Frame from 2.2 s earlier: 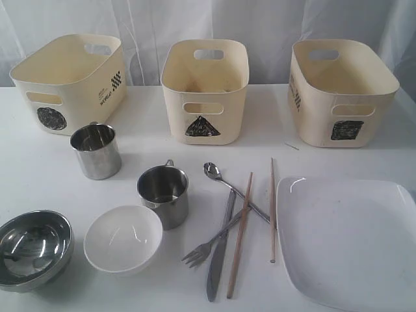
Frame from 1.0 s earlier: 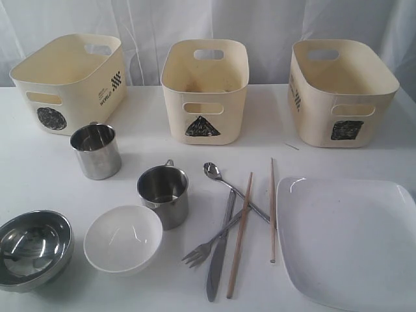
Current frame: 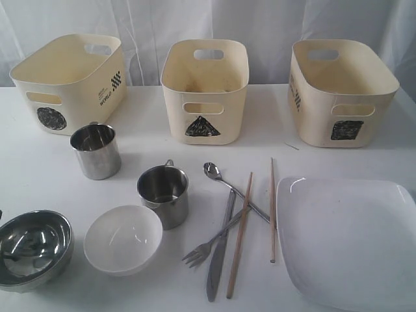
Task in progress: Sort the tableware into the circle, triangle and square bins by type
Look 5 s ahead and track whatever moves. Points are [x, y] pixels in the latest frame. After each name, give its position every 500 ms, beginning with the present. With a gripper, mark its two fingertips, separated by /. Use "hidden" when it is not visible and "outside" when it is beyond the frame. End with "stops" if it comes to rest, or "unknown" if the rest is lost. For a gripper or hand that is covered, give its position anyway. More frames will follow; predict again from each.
steel bowl: [31, 250] [31, 250] [37, 244] [19, 53] [48, 45] [59, 75] [63, 90] stops
steel mug: [96, 151] [96, 151] [96, 151] [96, 151] [96, 151] [96, 151] [96, 151] [95, 151] [82, 107] [57, 43] [56, 40]
robot's left gripper: outside/[4, 214] outside/[18, 236] [10, 245]/[22, 243] outside [25, 44]/[35, 43] [30, 34]/[52, 30] [20, 66]/[45, 62] [67, 137]/[89, 136] [80, 144]/[84, 144] outside [48, 40]/[53, 41]

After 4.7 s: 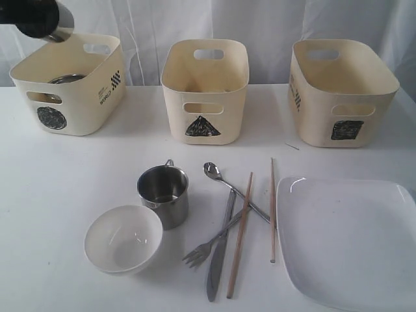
steel mug: [46, 21] [62, 53] [65, 67] [66, 73] stops
white bowl: [124, 240] [124, 240] [124, 240] [124, 240] [124, 240] [124, 240] [126, 237] [109, 175] [64, 109] [59, 68] [55, 58]
steel mug: [164, 196] [164, 196] [164, 196] [164, 196] [164, 196] [164, 196] [165, 194] [170, 192] stops
robot's left gripper: [30, 6]/[36, 7] [47, 44]/[57, 46] [32, 13]/[52, 14] [3, 34]/[27, 34] [40, 152]/[70, 151] [78, 220]/[105, 226] [109, 225]/[122, 227] [114, 159]/[119, 159] [28, 42]/[35, 42] [37, 31]/[42, 32] [38, 43]/[61, 42]

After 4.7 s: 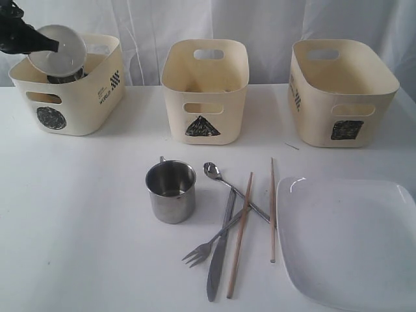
white bowl: [57, 51] [54, 63] [51, 75] [51, 75] [51, 75] [51, 75] hidden [51, 75] stops
steel mug: [171, 191] [171, 191] [171, 191] [171, 191] [171, 191] [167, 192] [73, 90] [43, 39] [44, 57] [43, 69] [43, 68]
robot's left gripper: [39, 41]/[44, 41] [39, 28]/[60, 28] [75, 65]/[94, 65] [122, 140]/[150, 146] [140, 162]/[167, 167] [158, 180]/[169, 183] [61, 69]/[68, 71] [13, 7]/[20, 9] [29, 48]/[47, 52] [13, 33]/[38, 36] outside

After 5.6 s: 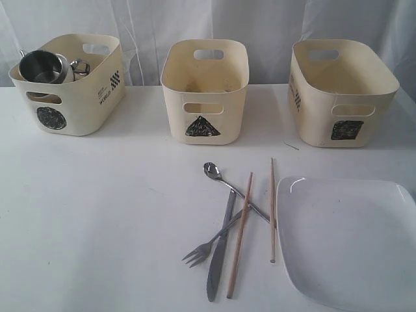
robot's right gripper: outside outside outside outside outside outside outside outside [306, 156]/[336, 139] [229, 195]/[262, 192] [228, 222]/[256, 221]

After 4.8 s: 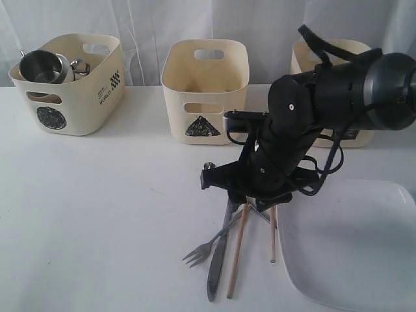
wooden chopstick: [240, 235] [240, 235] [224, 210] [208, 184] [205, 153] [205, 120] [205, 88] [204, 97] stops
steel spoon: [238, 193] [238, 193] [238, 193] [238, 193] [238, 193] [238, 193] [238, 193] [238, 193] [238, 193] [237, 195] [226, 154]
steel table knife: [221, 246] [221, 246] [221, 246] [221, 246] [221, 246] [221, 246] [221, 246] [221, 246] [225, 246] [231, 246] [234, 244]
robot's right gripper: [229, 207]/[256, 206] [222, 236]/[249, 234] [230, 245]/[250, 244] [217, 216]/[222, 216] [200, 50]/[205, 51] [212, 37]/[216, 37] [206, 64]/[228, 60] [242, 194]/[260, 177] [235, 203]/[249, 185] [236, 203]/[243, 194] [217, 161]/[220, 160]

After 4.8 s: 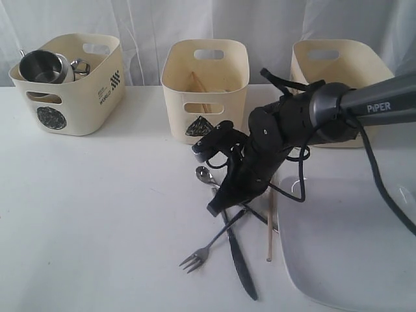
wooden chopstick: [270, 209] [278, 200] stops
steel spoon: [235, 198] [211, 88] [228, 36] [207, 47] [210, 101] [206, 102] [203, 103] [203, 103] [203, 103] hidden [203, 103]
steel fork: [213, 241] [213, 241] [213, 241] [213, 241] [213, 241] [213, 241] [213, 241] [214, 242] [196, 205] [188, 105] [218, 36]
robot's right gripper: [233, 199]/[235, 197] [209, 92]/[213, 92] [224, 31]/[228, 32] [201, 42]/[211, 42] [210, 81]/[227, 77] [219, 228]/[222, 206] [213, 246]/[205, 220] [220, 245]/[211, 221] [189, 242]/[189, 239] [195, 103]/[198, 102] [217, 28]/[220, 28]

